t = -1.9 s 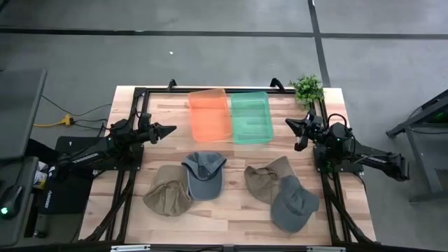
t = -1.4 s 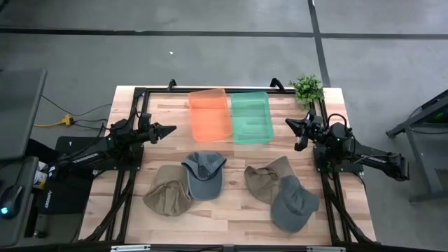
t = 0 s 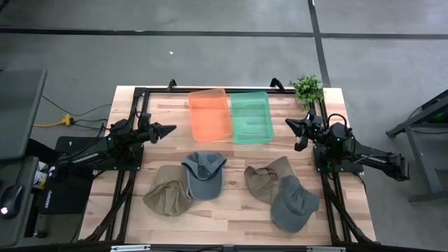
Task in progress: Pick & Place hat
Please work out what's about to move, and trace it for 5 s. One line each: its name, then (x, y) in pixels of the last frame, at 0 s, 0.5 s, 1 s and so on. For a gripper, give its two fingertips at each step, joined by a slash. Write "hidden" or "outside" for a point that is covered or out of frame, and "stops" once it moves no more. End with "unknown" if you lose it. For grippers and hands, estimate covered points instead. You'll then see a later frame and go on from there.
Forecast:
robot's left gripper: (176, 127)/(176, 127) (174, 123)/(174, 123) (174, 123)/(174, 123) (170, 125)/(169, 125) (170, 120)/(171, 124) (167, 127)/(170, 134) (158, 144)/(167, 146) (154, 152)/(164, 153) (150, 162)/(162, 162) (149, 170)/(160, 170) (152, 174)/(162, 174)

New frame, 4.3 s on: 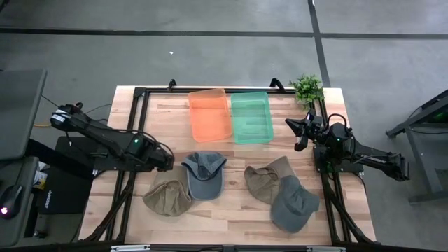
khaki baseball cap: (169, 191) (169, 191) (169, 191) (169, 191) (169, 191) (169, 191) (169, 191) (169, 192) (168, 192) (167, 188) (166, 182)
robot's left gripper: (150, 170)/(161, 169) (153, 173)/(163, 173) (155, 180)/(165, 179) (152, 186)/(161, 187) (152, 189)/(161, 191) (153, 191)/(161, 193) (151, 190)/(160, 193) (154, 194)/(154, 194) (153, 195)/(153, 195) (151, 191)/(151, 191) (150, 186)/(150, 186)

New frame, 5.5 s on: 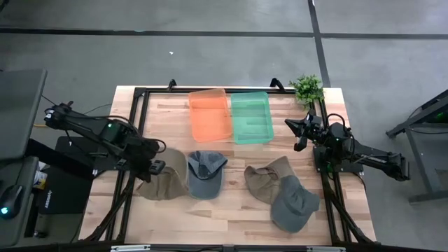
khaki baseball cap: (165, 176) (177, 160) (188, 147) (200, 126) (209, 106) (211, 96) (211, 102) (210, 108) stops
robot's left gripper: (149, 182)/(149, 182) (162, 171)/(162, 171) (173, 161)/(173, 161) (187, 139)/(187, 139) (196, 117)/(196, 117) (200, 104)/(200, 104) (200, 111)/(200, 111) (198, 111)/(198, 111) (196, 113)/(196, 113) (196, 112)/(202, 110) (193, 103)/(201, 103)

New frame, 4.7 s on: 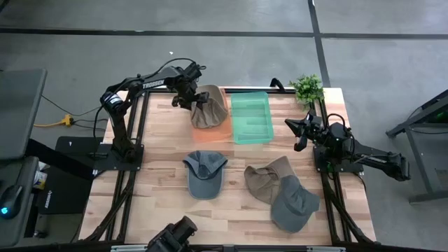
robot's left gripper: (195, 109)/(202, 109) (196, 96)/(204, 96) (193, 85)/(201, 85) (206, 84)/(206, 84) (208, 87)/(208, 87) (205, 93)/(205, 93) (205, 91)/(205, 91) (222, 98)/(222, 98) (233, 121)/(233, 121) (233, 130)/(233, 130) (230, 148)/(230, 148)

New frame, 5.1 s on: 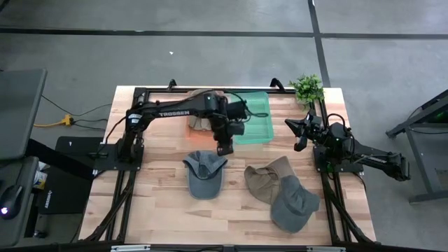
robot's left gripper: (229, 152)/(229, 152) (224, 163)/(224, 163) (231, 166)/(231, 166) (251, 162)/(251, 163) (254, 160)/(253, 171) (254, 156)/(251, 169) (255, 159)/(252, 172) (261, 162)/(258, 174) (259, 163)/(255, 176) (264, 162)/(260, 175) (265, 165)/(263, 172)

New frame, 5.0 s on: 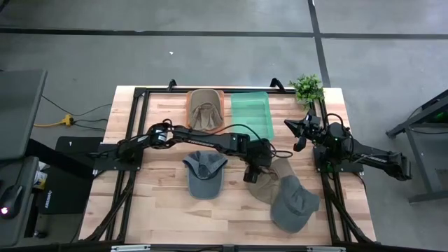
khaki baseball cap: (271, 181) (270, 180) (266, 177) (258, 168) (253, 156) (255, 142) (257, 128) (241, 115) (225, 104) (228, 98) (240, 88)
blue baseball cap: (294, 205) (292, 205) (288, 202) (275, 193) (267, 186) (268, 184) stops
robot's left gripper: (265, 165)/(263, 172) (265, 165)/(264, 165) (263, 163)/(263, 163) (258, 150)/(258, 150) (253, 149)/(253, 149) (256, 131)/(256, 131) (251, 116)/(251, 116) (230, 107)/(230, 107) (214, 98)/(214, 98) (216, 88)/(216, 88) (230, 77)/(230, 77)

